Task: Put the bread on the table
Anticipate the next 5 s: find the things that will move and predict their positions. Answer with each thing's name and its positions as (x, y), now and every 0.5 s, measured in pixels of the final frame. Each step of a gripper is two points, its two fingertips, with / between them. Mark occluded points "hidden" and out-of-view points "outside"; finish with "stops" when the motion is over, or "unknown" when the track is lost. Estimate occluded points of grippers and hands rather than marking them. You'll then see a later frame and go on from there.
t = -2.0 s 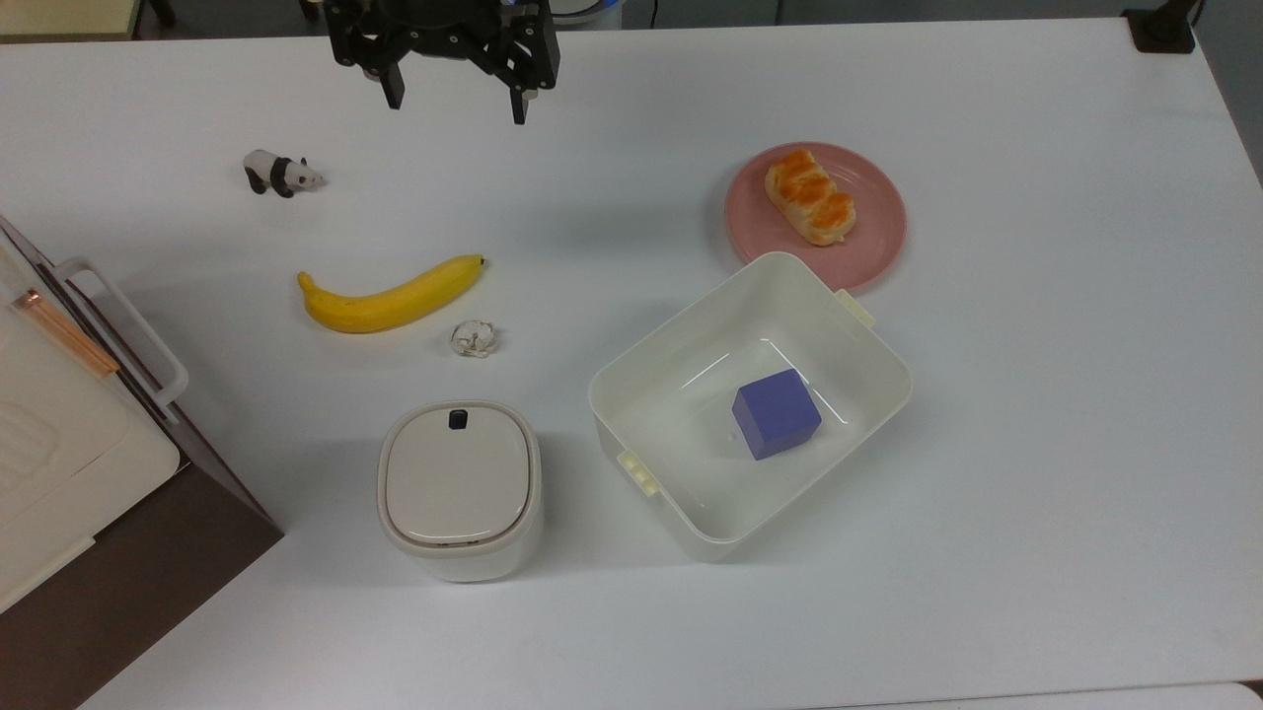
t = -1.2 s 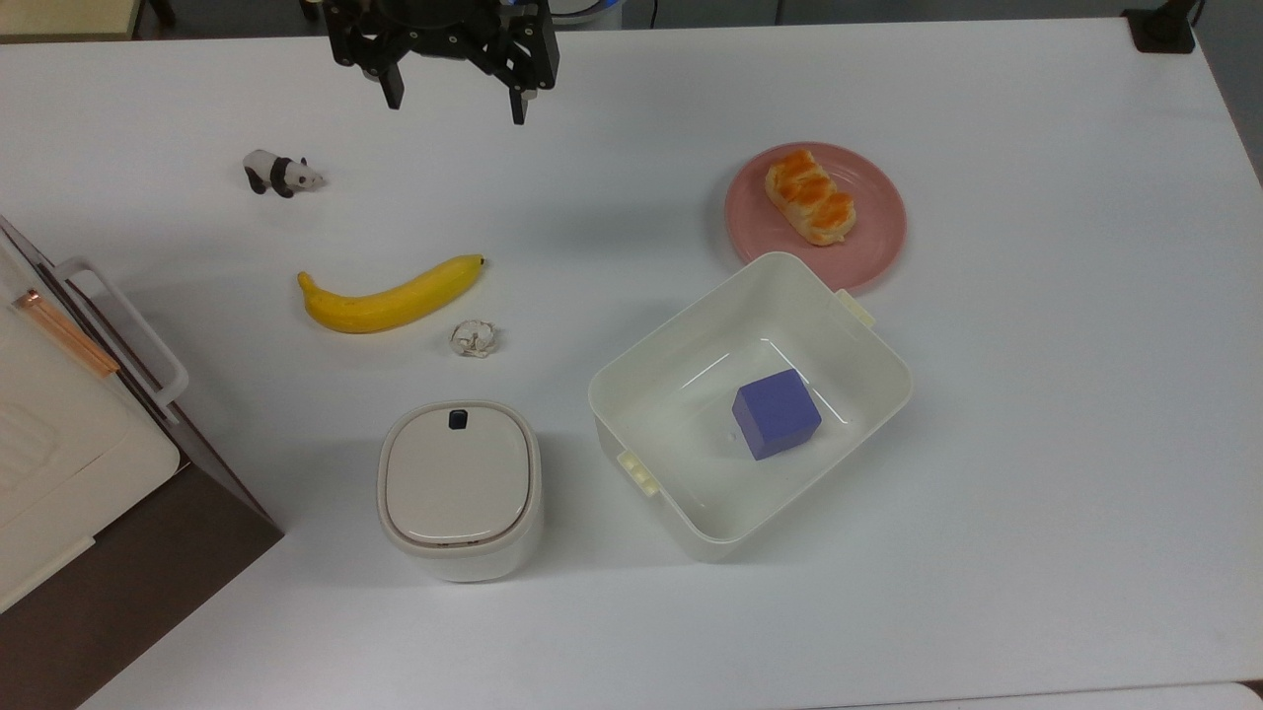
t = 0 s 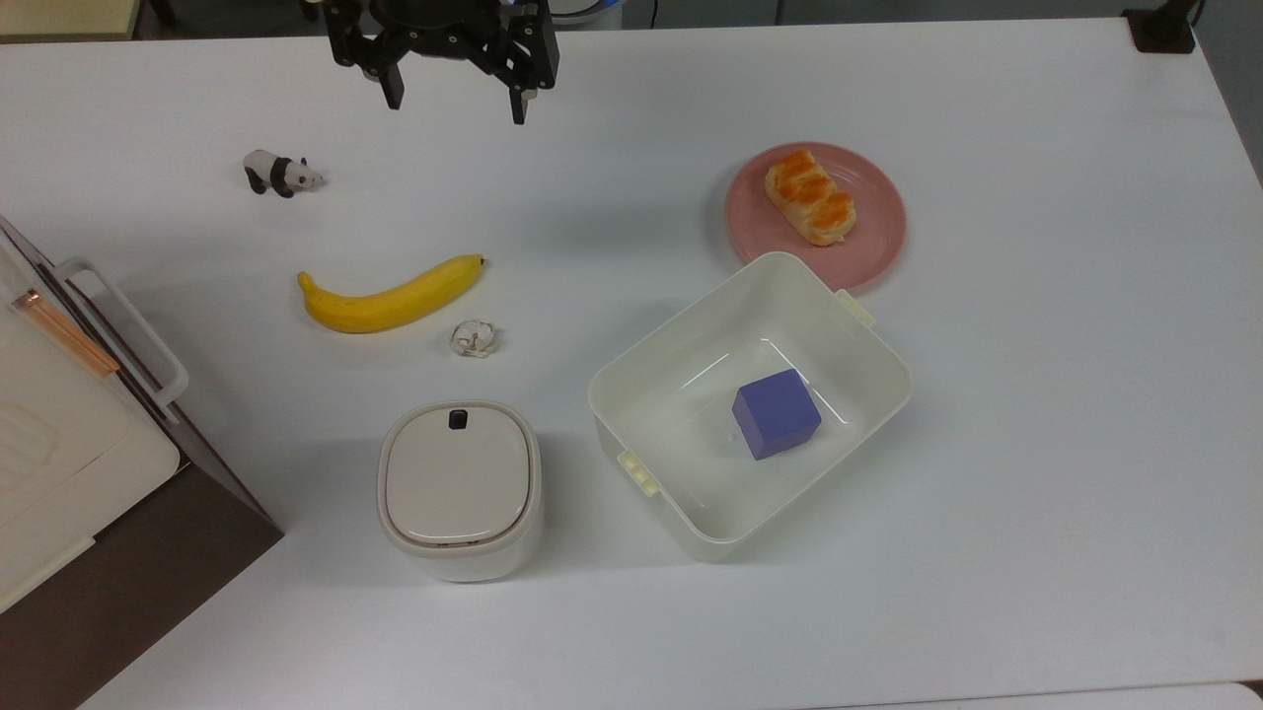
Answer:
gripper: (403, 98)/(515, 112) (403, 98)/(515, 112) (447, 108)/(557, 109) (506, 123)/(608, 120) (583, 123)/(670, 111) (684, 158)/(759, 139) (768, 147)/(836, 118) (795, 174)/(859, 141) (786, 192)/(848, 160) (772, 211)/(825, 184) (795, 207)/(806, 202)

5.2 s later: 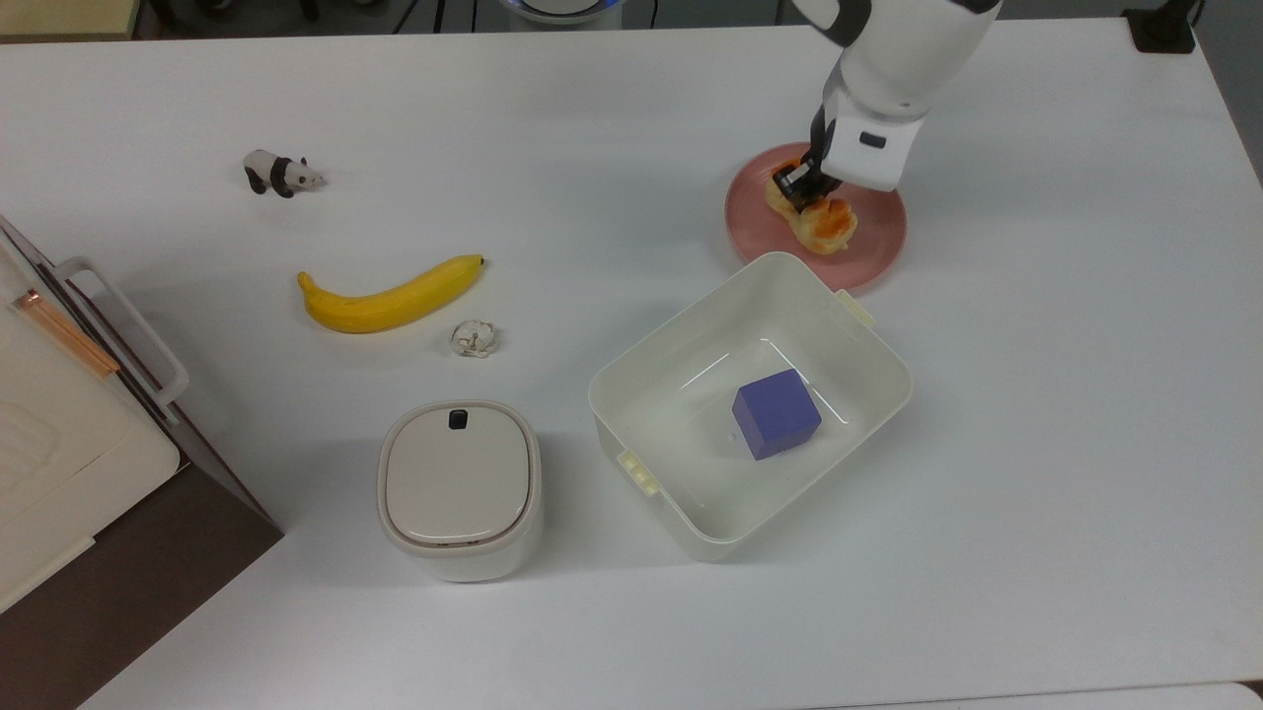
golden bread roll: (811, 205) (765, 146) (640, 192) (580, 254) (576, 273) stops
gripper: (802, 206)/(811, 202) (758, 145)/(768, 140) (605, 176)/(616, 171) (568, 261)/(579, 256) (551, 276)/(587, 260) (524, 279)/(597, 248) (471, 206)/(556, 169) (420, 165)/(527, 145) (399, 171)/(509, 172) (398, 136)/(509, 141) (386, 128)/(500, 135)

